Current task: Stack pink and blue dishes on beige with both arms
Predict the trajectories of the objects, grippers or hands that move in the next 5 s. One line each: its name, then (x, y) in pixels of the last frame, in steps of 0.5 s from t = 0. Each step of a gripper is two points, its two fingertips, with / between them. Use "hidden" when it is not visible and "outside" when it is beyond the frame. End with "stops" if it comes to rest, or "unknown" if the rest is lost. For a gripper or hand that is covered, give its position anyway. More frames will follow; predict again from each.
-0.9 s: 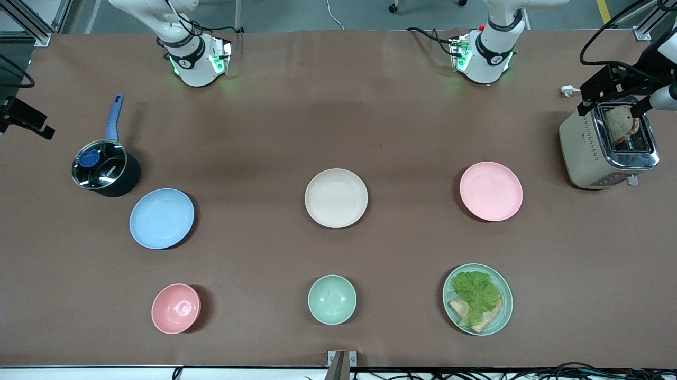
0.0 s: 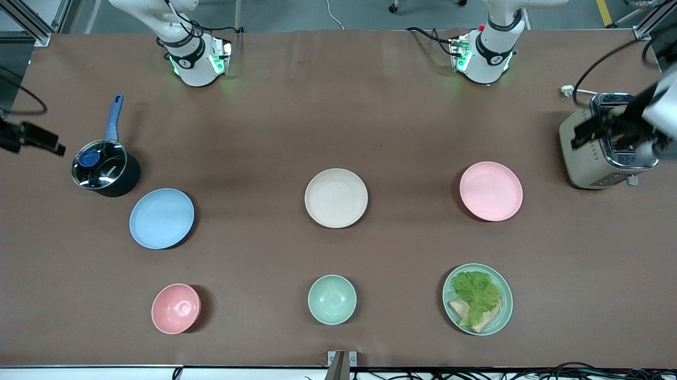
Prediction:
pink plate: (491, 191) (491, 191) (491, 191) (490, 192) (482, 193) (426, 190) (372, 189) (339, 200) stops
blue plate: (162, 218) (162, 218) (162, 218) (163, 217) (164, 215) (161, 208) (165, 202) (219, 200) (272, 197) (308, 194) (335, 191)
robot's left gripper: (574, 148)/(616, 147) (527, 185)/(559, 186) (515, 195)/(539, 196) (508, 192)/(524, 193) (518, 195)/(519, 195) (483, 194)/(484, 194) (398, 187)/(399, 187) (366, 194)/(368, 194) (365, 188)/(382, 187) (445, 191)/(479, 191) (533, 164)/(574, 165)
robot's right gripper: (22, 151)/(62, 154) (67, 212)/(93, 210) (114, 220)/(135, 216) (136, 217)/(145, 216) (133, 217)/(134, 217) (103, 207)/(104, 207) (128, 200)/(129, 200) (182, 198)/(183, 198) (237, 193)/(239, 193) (285, 191)/(286, 191) (304, 188)/(305, 188)

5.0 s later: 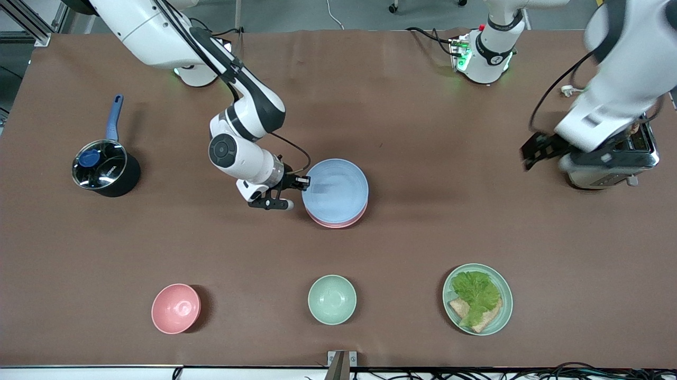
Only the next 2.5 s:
robot's left gripper: (528, 167)/(568, 169) (590, 124)/(636, 126) (608, 117)/(659, 118) (615, 116)/(665, 116) (615, 115)/(664, 116) (608, 116)/(655, 115)
robot's right gripper: (304, 188)/(305, 188) (303, 189)/(305, 189) (274, 195)/(294, 196) (132, 187)/(165, 197) (13, 147)/(55, 155) outside/(42, 144)

